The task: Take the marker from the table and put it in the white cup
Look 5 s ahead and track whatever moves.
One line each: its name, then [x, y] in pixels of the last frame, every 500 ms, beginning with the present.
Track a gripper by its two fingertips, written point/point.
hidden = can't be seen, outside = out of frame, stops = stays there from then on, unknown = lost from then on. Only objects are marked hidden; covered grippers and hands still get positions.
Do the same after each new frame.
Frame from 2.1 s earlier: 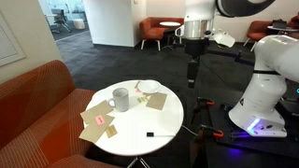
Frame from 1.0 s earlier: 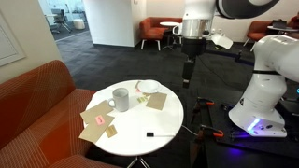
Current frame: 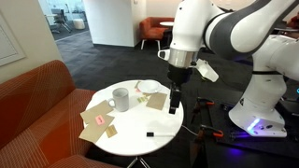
white marker with black cap: [161, 135] [161, 135] [161, 135] [161, 135] [161, 135] [161, 135] [160, 134] [155, 128] [148, 116] [140, 108] [132, 101]
gripper: [172, 99]/[171, 112] [166, 112]/[167, 126] [168, 121]/[169, 136] [168, 123]/[169, 139] [165, 125]/[166, 140] [162, 130]/[163, 141] [160, 132]/[161, 136] [155, 127]/[155, 130] [148, 115]/[147, 118] [141, 107]/[140, 110] [132, 101]/[130, 104]

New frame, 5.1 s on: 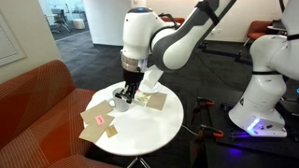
white marker with black cap: [130, 99] [127, 95] [124, 91] [122, 83] [120, 78] [121, 76] hidden hidden hidden [119, 79] [118, 83]
gripper: [131, 99]/[129, 102] [125, 90]/[123, 93] [125, 91]/[123, 93] [123, 82]/[120, 85] [122, 73]/[119, 75] [127, 67]/[124, 69] [130, 69]/[126, 70] [125, 70]/[121, 71] [122, 75]/[118, 75] [120, 78]/[117, 79] [119, 82]/[116, 82]

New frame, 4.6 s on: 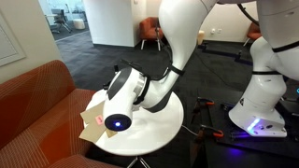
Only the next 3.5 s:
white marker with black cap: [118, 79] [118, 83] [119, 86] hidden hidden hidden hidden [122, 98]
gripper: [120, 79]/[116, 79] [119, 83]/[116, 83] [120, 85]/[116, 86] [124, 85]/[111, 88] [124, 85]/[109, 88] [122, 80]/[106, 83] [117, 63]/[100, 66] [117, 44]/[99, 47]

